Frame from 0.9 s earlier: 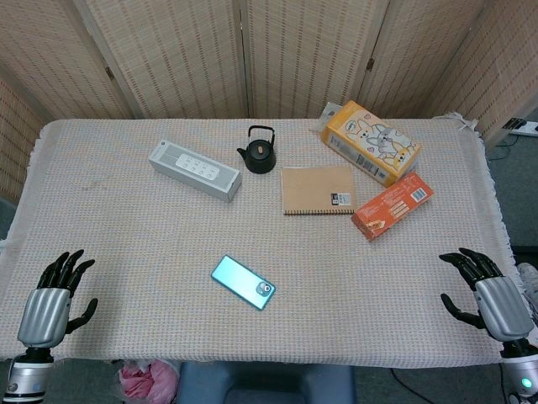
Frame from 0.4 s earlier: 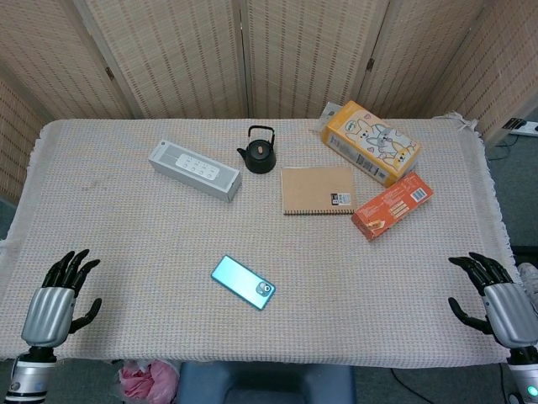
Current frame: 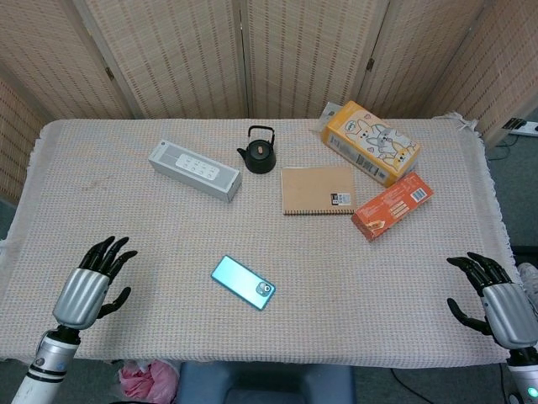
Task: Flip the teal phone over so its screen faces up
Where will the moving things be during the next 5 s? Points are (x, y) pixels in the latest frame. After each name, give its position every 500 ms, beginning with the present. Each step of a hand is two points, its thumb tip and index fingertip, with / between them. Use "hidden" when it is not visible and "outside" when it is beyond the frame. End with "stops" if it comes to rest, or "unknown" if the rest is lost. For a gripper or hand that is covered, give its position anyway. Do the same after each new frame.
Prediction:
teal phone: (243, 283) (243, 283) (243, 283) (243, 283) (243, 283) (243, 283) (244, 282) (245, 282) (248, 283) (250, 276) (252, 258)
left robot hand: (129, 289)/(137, 252) (198, 295)/(224, 268) (230, 303)/(261, 278) (238, 304)/(268, 278) (242, 303)/(272, 277) (240, 300)/(270, 277) (241, 299)/(271, 279) (243, 299)/(272, 279) (250, 302)/(273, 278) (255, 293)/(273, 264) (252, 273)/(265, 240)
right robot hand: (449, 300)/(447, 259) (450, 300)/(448, 260) (453, 300)/(451, 260) (455, 299)/(453, 259) (456, 299)/(454, 259) stops

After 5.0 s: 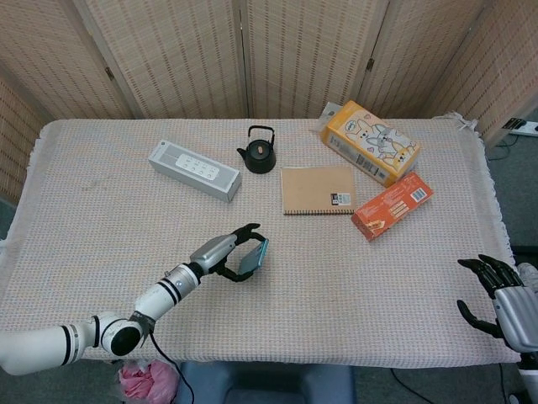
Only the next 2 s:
teal phone: (252, 258) (238, 248) (221, 255) stops
left robot hand: (252, 273)/(265, 240) (233, 255)/(235, 221) (203, 238)/(198, 219) (181, 233)/(180, 200) (128, 252)/(123, 213)

